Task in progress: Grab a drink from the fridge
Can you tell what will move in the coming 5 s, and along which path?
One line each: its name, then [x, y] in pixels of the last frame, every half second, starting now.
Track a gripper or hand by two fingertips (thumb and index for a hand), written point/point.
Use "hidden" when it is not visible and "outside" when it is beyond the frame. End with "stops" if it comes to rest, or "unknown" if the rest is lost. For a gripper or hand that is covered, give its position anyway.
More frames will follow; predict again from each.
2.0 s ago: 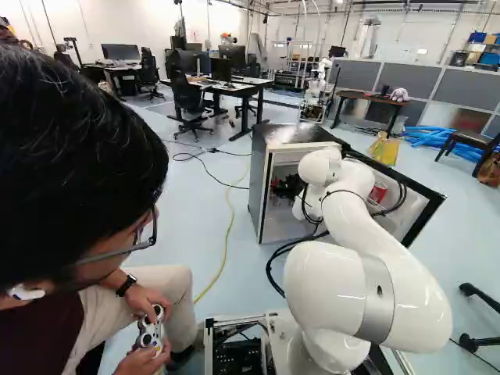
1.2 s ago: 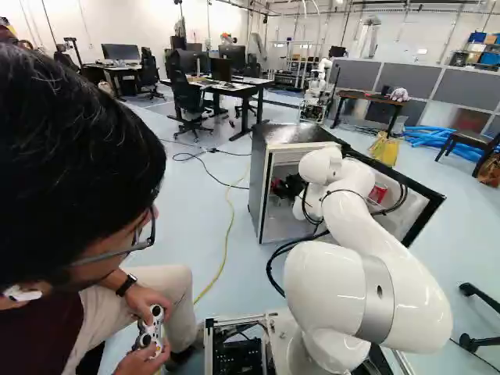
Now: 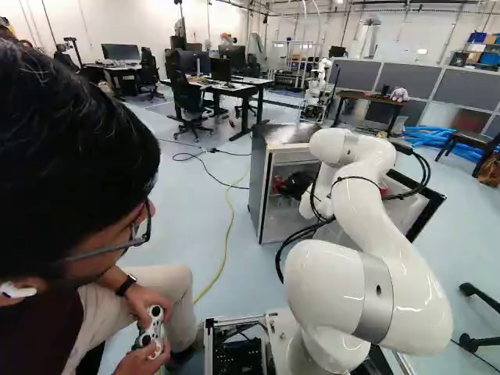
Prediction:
red soda can: [278, 184] [284, 183] [292, 182] [301, 180] [310, 177] [313, 173] [314, 167] [316, 164] [317, 161] [318, 157] [319, 148]
hand on the left: [155, 344]/[167, 340] [150, 338]/[164, 341] [142, 341]/[157, 343] [137, 339]/[152, 344] [137, 337]/[151, 344] stops
hand on the right: [147, 325]/[166, 316] [144, 324]/[164, 315] [139, 323]/[159, 316] [135, 323]/[155, 317] [135, 321]/[155, 316] [136, 322]/[154, 316] stops
robot's right gripper: [274, 184]/[279, 181] [279, 183]/[285, 180] [287, 180]/[294, 179] [297, 177]/[305, 177] [306, 176]/[314, 175] [307, 171]/[315, 171] [308, 164]/[317, 164] [309, 161]/[318, 161] [311, 160]/[320, 160] [312, 155]/[321, 154] [313, 147]/[323, 146]

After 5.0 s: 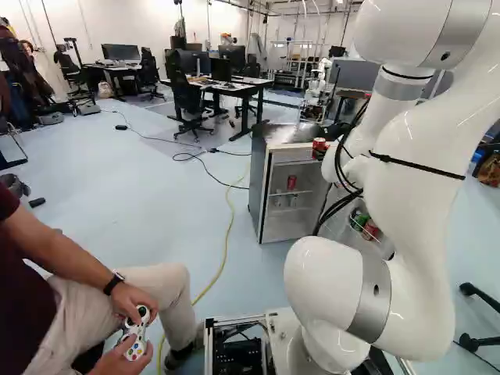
red soda can: [319, 148] [320, 141] [318, 139] [317, 138] [315, 138] [312, 137] [310, 136] [308, 135] stops
robot's right gripper: [313, 147]/[323, 146] [314, 139]/[323, 138] [313, 138]/[322, 136] [311, 136]/[320, 135] [310, 135]/[319, 134] [308, 134]/[316, 133] [305, 133]/[313, 131] [303, 132]/[311, 130] [302, 131]/[310, 129] stops

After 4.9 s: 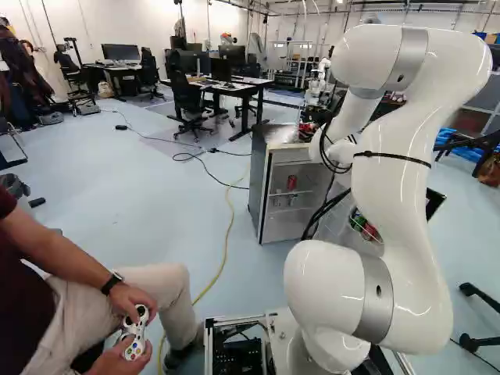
hand on the left: [132, 337]/[148, 341] [135, 334]/[148, 341] [135, 340]/[148, 341] [136, 343]/[148, 341] [136, 347]/[148, 341] [137, 351]/[148, 341] [136, 348]/[148, 341] [135, 346]/[148, 341] [133, 342]/[148, 341] [132, 338]/[148, 341] [130, 335]/[148, 341]
hand on the right: [136, 321]/[152, 315] [141, 314]/[152, 313] [141, 315]/[152, 313] [137, 318]/[152, 314] [133, 321]/[152, 314] [130, 323]/[152, 314] [129, 324]/[152, 314] stops
robot's right gripper: [300, 129]/[308, 127] [300, 131]/[308, 129] [300, 130]/[308, 130] [300, 130]/[308, 130] [299, 130]/[309, 130] [294, 132]/[318, 131] [294, 135]/[319, 134] [295, 138]/[321, 138] [299, 140]/[326, 140] [305, 136]/[334, 137] [314, 133]/[344, 133]

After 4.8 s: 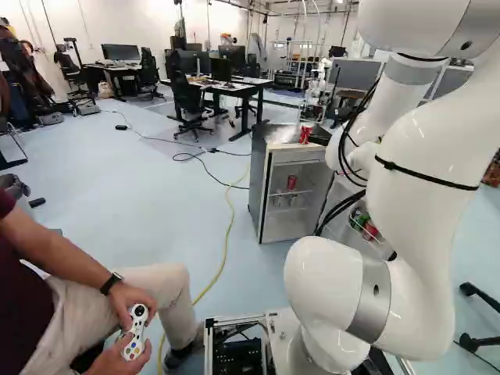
hand on the left: [130, 335]/[148, 341] [130, 335]/[148, 341] [129, 335]/[148, 341] [118, 330]/[138, 335] [99, 323]/[122, 327] [81, 315]/[105, 318] [75, 299]/[99, 301] [73, 281]/[97, 283] [59, 287]/[82, 291] [42, 298]/[64, 306] [33, 305]/[54, 315]
hand on the right: [127, 327]/[151, 315] [127, 328]/[151, 315] [127, 328]/[151, 315] [117, 323]/[140, 311] [100, 315]/[123, 305] [83, 307]/[106, 298] [79, 290]/[98, 284] [78, 272]/[93, 268] [63, 279]/[82, 275] [46, 292]/[69, 287] [35, 299]/[62, 294]
robot's right gripper: [310, 133]/[339, 134] [322, 132]/[353, 133] [338, 131]/[371, 133] [354, 131]/[389, 135] [369, 134]/[407, 139] [383, 140]/[422, 148] [391, 150]/[429, 160] [391, 157]/[428, 169] [389, 162]/[424, 175] [385, 166]/[418, 180] [381, 167]/[412, 183]

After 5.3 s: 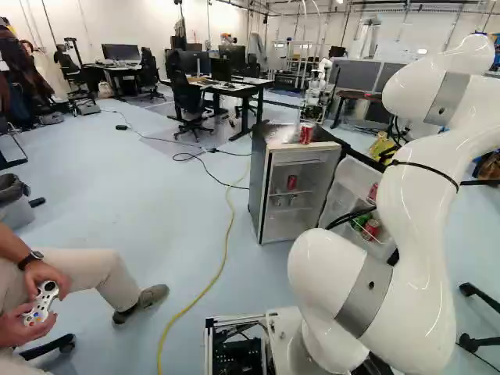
black mini fridge door: [374, 209] [372, 209] [367, 210] [361, 212] [355, 213] [347, 214] [338, 215] [331, 215] [326, 215] [322, 215] [317, 214]
robot's right gripper: [381, 168]/[412, 183] [382, 170]/[413, 187] [382, 173]/[414, 190] [381, 176]/[414, 193] [378, 179]/[412, 197] [374, 182]/[408, 201] [368, 184]/[403, 203] [361, 185]/[396, 204] [353, 186]/[388, 205] [343, 187]/[378, 205] [334, 188]/[369, 205]

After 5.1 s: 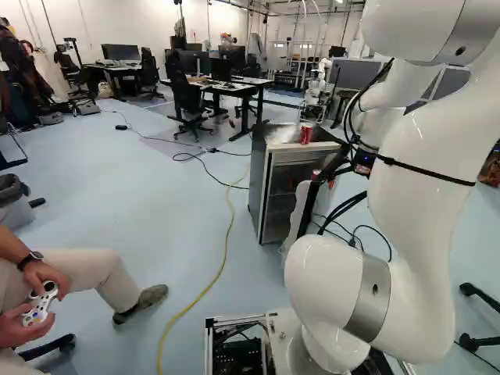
black mini fridge door: [316, 214] [310, 214] [308, 213] [307, 212] [306, 212] [306, 212] [306, 211] [305, 209] [304, 207] [303, 205] [302, 203]
robot's right gripper: [332, 188]/[367, 205] [321, 187]/[356, 202] [314, 186]/[348, 199] [312, 184]/[346, 195] [313, 189]/[346, 199] [315, 186]/[348, 193] [315, 181]/[347, 186] [312, 176]/[343, 178] [308, 172]/[337, 171] [304, 169]/[332, 166] [300, 166]/[327, 162]

